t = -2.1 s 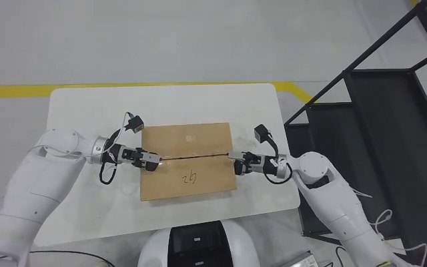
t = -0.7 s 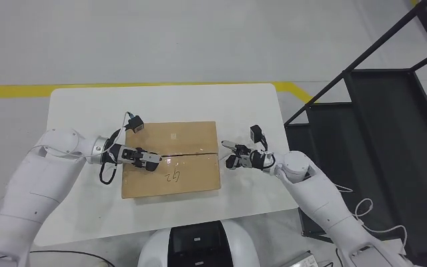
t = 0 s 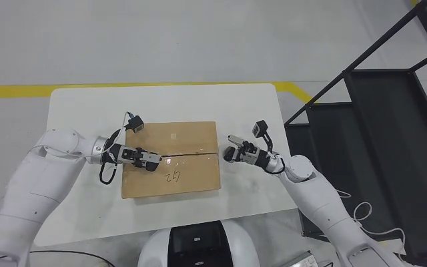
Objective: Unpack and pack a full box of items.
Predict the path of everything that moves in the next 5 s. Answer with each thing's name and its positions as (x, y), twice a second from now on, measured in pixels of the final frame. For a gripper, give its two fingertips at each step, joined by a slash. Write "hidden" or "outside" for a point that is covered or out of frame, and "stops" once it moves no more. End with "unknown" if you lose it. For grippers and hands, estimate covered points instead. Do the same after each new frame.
robot's right gripper: (230, 136)/(224, 154) (233, 143)/(225, 156) (224, 147)/(219, 155) (220, 148)/(221, 156) (225, 136)/(225, 149) (219, 145)/(219, 149) (205, 150)/(208, 152) (193, 152)/(201, 154) (185, 154)/(196, 155) (191, 149)/(204, 153) (184, 149)/(197, 151)

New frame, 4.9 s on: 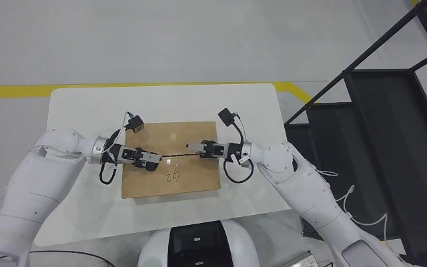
robot's left gripper: (157, 163)/(159, 159) (157, 163)/(159, 159) (157, 163)/(159, 159) (153, 157)/(150, 154) (138, 146)/(125, 142) (135, 144)/(118, 140) stops
robot's right gripper: (187, 146)/(200, 149) (174, 152)/(190, 153) (173, 154)/(189, 153) (175, 150)/(191, 152) (186, 152)/(199, 156) (206, 146)/(208, 160) (214, 138)/(221, 160) (212, 123)/(216, 144) (214, 122)/(216, 136) (206, 120)/(210, 136) (203, 124)/(209, 143)

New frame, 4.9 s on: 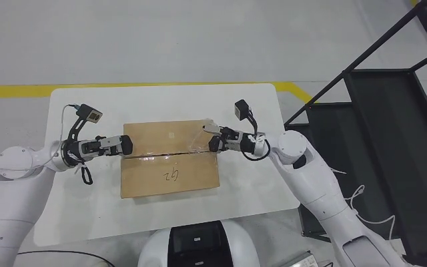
brown cardboard box: (169, 159) (169, 159) (169, 159) (174, 159) (193, 160) (208, 161) (208, 161) (205, 164) (204, 164) (202, 165) (201, 165)
robot's left gripper: (135, 144)/(118, 140) (135, 144)/(118, 140) (120, 136)/(105, 130) (128, 154)/(131, 142) (154, 157)/(161, 146) (168, 155)/(176, 146) (147, 146)/(146, 134) (143, 147)/(142, 135) stops
robot's right gripper: (204, 127)/(210, 145) (194, 117)/(203, 137) (190, 123)/(195, 131) (196, 133)/(196, 133) (209, 137)/(209, 137) (213, 141)/(214, 141) (210, 149)/(210, 149) (206, 145)/(206, 145) (216, 144)/(216, 144) (205, 150)/(205, 150) (196, 155)/(196, 155)

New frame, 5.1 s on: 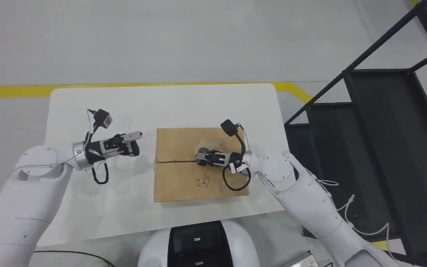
robot's left gripper: (141, 146)/(140, 134) (131, 141)/(123, 128) (126, 139)/(116, 127) (126, 139)/(116, 127) (127, 139)/(117, 126) (124, 140)/(114, 128) (129, 140)/(121, 127) (132, 139)/(123, 126) (131, 139)/(123, 126) (136, 138)/(129, 124) (135, 137)/(128, 123)
robot's right gripper: (195, 156)/(195, 156) (192, 159)/(192, 159) (185, 160)/(199, 161) (170, 160)/(191, 157) (151, 167)/(175, 162) (137, 173)/(163, 165) (145, 161)/(168, 159) (145, 155)/(169, 158) (139, 159)/(162, 159) (175, 148)/(189, 155) (173, 148)/(188, 156)

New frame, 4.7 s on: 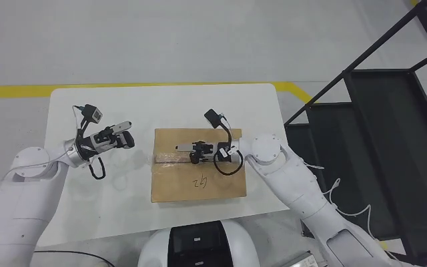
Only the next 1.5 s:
robot's left gripper: (136, 137)/(129, 123) (135, 136)/(128, 123) (130, 127)/(114, 112) (113, 118)/(86, 104)
robot's right gripper: (177, 147)/(192, 156) (185, 143)/(191, 155) (282, 116)/(257, 132) (326, 112)/(291, 122)

